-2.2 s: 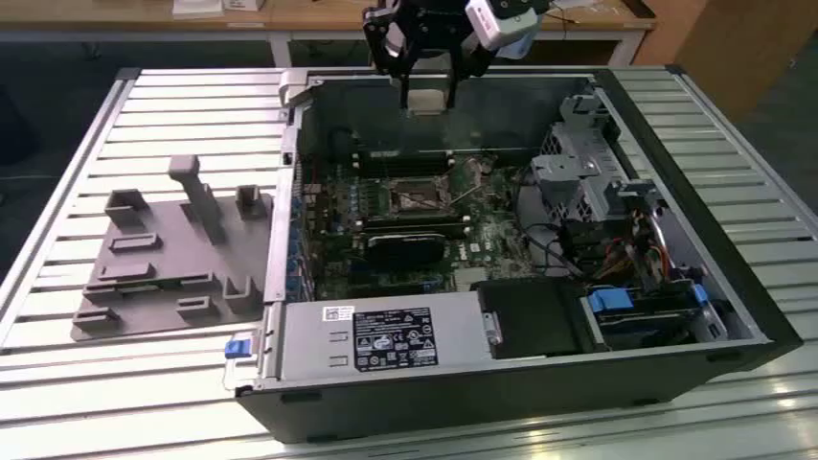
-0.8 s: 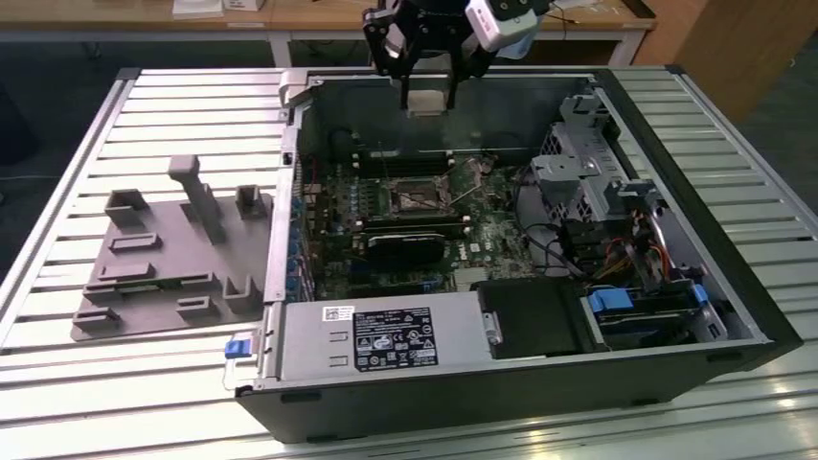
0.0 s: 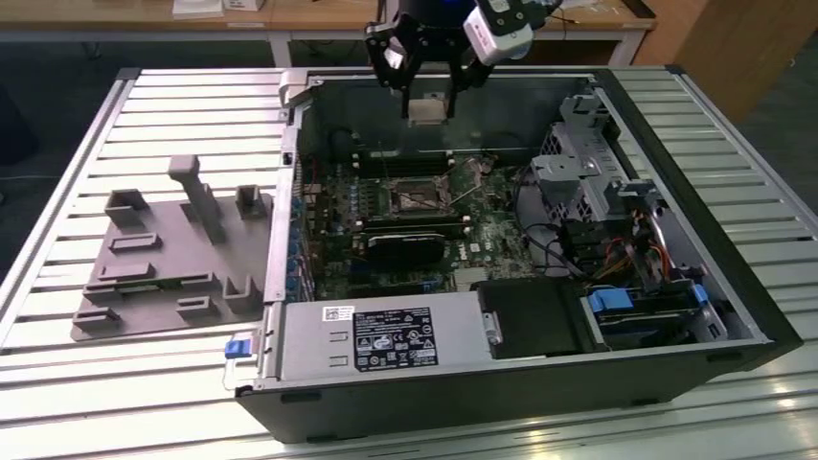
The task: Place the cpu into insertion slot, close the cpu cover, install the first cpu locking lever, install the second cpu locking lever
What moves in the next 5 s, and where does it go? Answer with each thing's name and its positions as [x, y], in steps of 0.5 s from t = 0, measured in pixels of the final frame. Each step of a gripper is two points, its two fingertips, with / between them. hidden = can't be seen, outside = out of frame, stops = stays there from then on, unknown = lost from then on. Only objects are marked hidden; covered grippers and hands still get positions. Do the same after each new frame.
silver CPU chip: [427, 111] [426, 118] [426, 124] [425, 130] [425, 137] [424, 141] [424, 145] [424, 148] [425, 151] stops
gripper: [444, 124]/[408, 125] [444, 130]/[408, 130] [443, 137]/[408, 137] [442, 142]/[408, 143] [441, 147]/[407, 148] [440, 151]/[407, 152] [440, 154]/[407, 155] [440, 158]/[407, 158] [441, 161]/[408, 159] stops

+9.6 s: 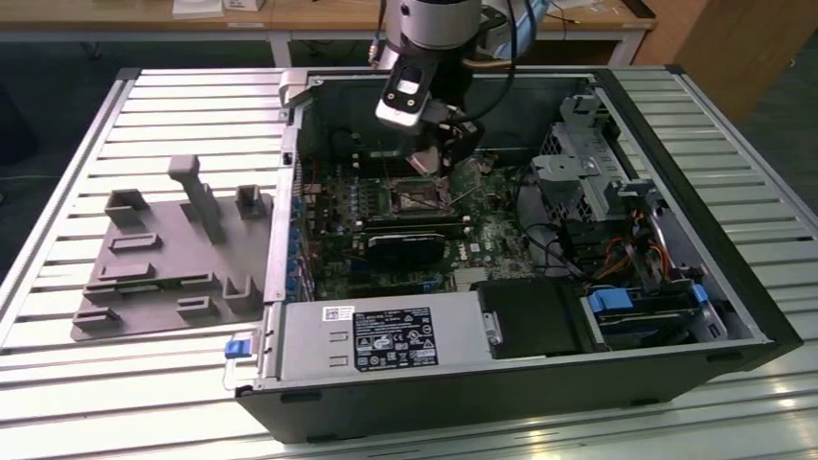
silver CPU chip: [427, 161] [427, 162] [427, 163] [427, 165] [427, 167] [426, 169] [425, 171] [424, 174] [423, 177] [422, 180] [421, 183]
gripper: [443, 180]/[424, 160] [443, 183]/[425, 161] [442, 185]/[427, 163] [441, 188]/[429, 165] [439, 190]/[430, 166] [438, 192]/[431, 168] [435, 192]/[428, 169] [431, 194]/[425, 170] [431, 197]/[424, 174] stops

